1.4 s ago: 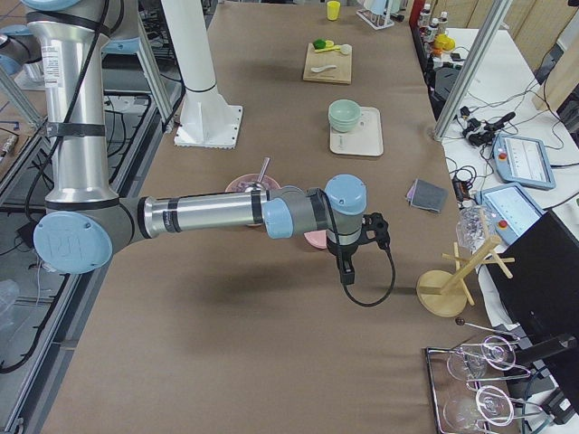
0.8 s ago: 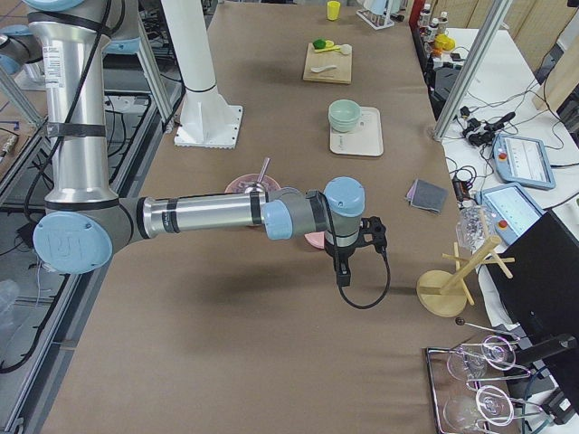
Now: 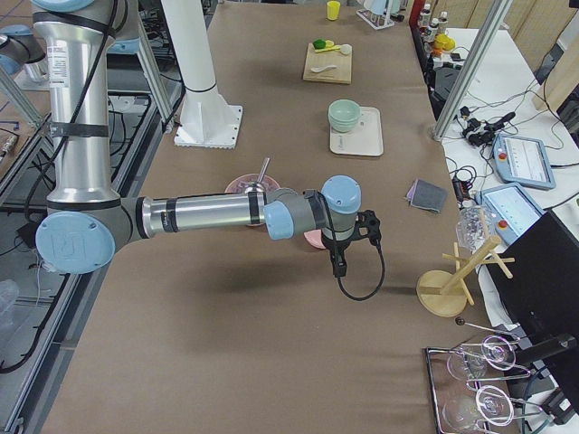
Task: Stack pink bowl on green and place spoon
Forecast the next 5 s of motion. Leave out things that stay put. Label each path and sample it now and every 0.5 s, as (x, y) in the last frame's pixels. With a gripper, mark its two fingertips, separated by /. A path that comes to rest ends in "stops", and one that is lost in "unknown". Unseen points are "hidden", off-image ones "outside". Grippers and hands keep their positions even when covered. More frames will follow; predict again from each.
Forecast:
small pink bowl: (323, 234) (323, 234) (323, 234) (325, 233) (328, 213) (335, 164) (341, 114) (345, 92) (347, 97) (348, 102) (347, 104)
robot's left gripper: outside outside outside outside/(331, 2) (334, 6)/(334, 12) (337, 32)/(339, 39) (335, 54)/(338, 60) (329, 64)/(332, 69) (328, 69)/(329, 71) (331, 71)/(332, 72) (349, 77)/(349, 77)
robot's right gripper: (331, 244)/(337, 272) (326, 230)/(330, 256) (326, 231)/(330, 253) (325, 242)/(326, 252) (330, 229)/(330, 230) (344, 158)/(344, 159) (338, 115)/(338, 116) (341, 105)/(341, 106) (344, 106)/(344, 107) (345, 112)/(344, 113) (349, 105)/(344, 121)

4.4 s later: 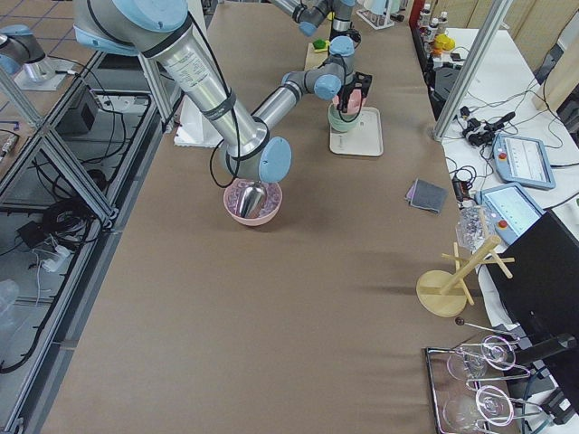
robot's left gripper: (330, 71)/(330, 71) (346, 76)/(347, 76) (361, 85)/(361, 85) (356, 92)/(359, 94) (357, 55)/(362, 58) (348, 22)/(344, 28) outside/(333, 7) outside/(328, 2) stops
robot's right gripper: (345, 111)/(345, 112) (347, 105)/(343, 119) (357, 124)/(353, 145) (360, 137)/(356, 159) (367, 164)/(366, 187) (367, 223)/(370, 250) (363, 271)/(371, 302) stops

